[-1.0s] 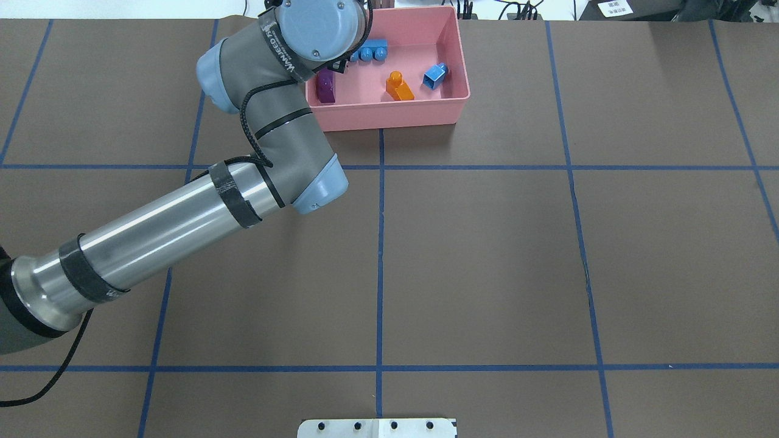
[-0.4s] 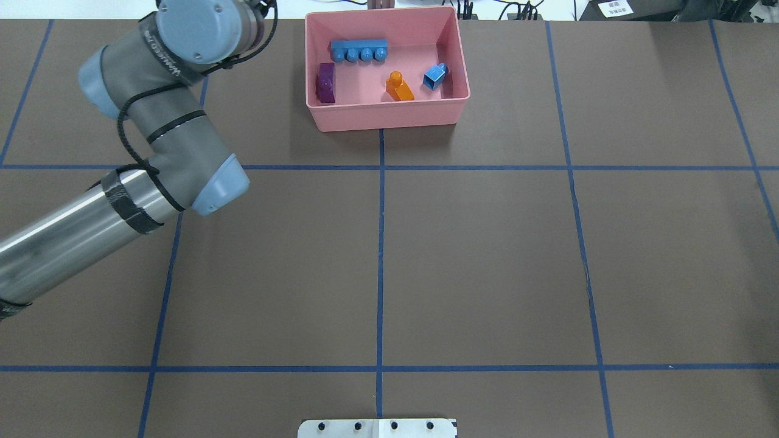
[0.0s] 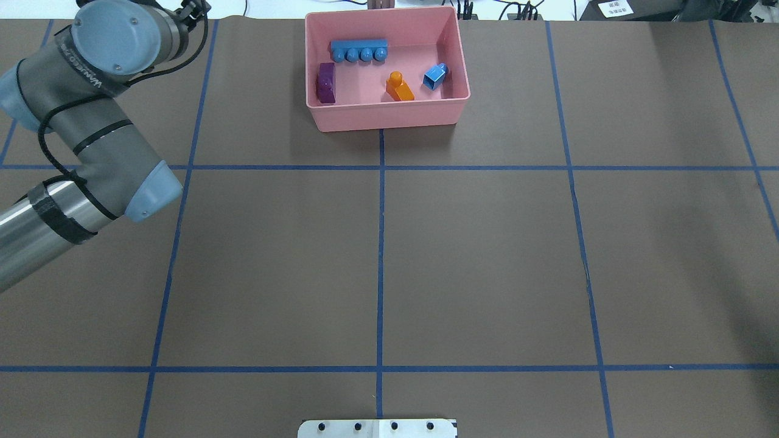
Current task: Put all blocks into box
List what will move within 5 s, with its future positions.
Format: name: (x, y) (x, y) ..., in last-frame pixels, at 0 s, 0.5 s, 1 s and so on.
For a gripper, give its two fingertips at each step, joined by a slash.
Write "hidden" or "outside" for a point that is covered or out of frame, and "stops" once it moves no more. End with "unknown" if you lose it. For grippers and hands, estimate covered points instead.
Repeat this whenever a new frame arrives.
green block: hidden (758, 68) (638, 20) (550, 20) (487, 47) (425, 75) (410, 82) stops
robot's left gripper: (162, 50)/(195, 16) (81, 64)/(127, 45) (9, 95)/(65, 96) outside/(18, 135) outside outside outside outside outside outside outside
robot's right gripper: outside (773, 82)/outside outside outside (417, 7)/(434, 4) (396, 29)/(422, 26) (394, 25)/(440, 19) (481, 25)/(532, 12) (614, 63)/(664, 43) (690, 96)/(744, 81) (774, 113)/outside

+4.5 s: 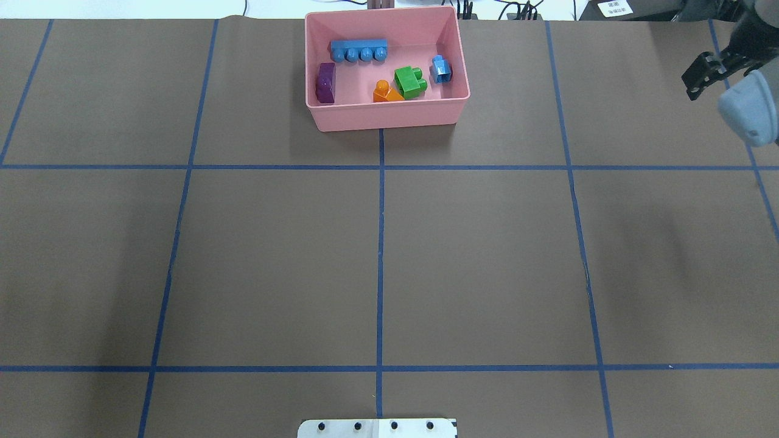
robot's right gripper: (691, 96)/(745, 81) (776, 114)/outside outside outside outside outside outside outside stops

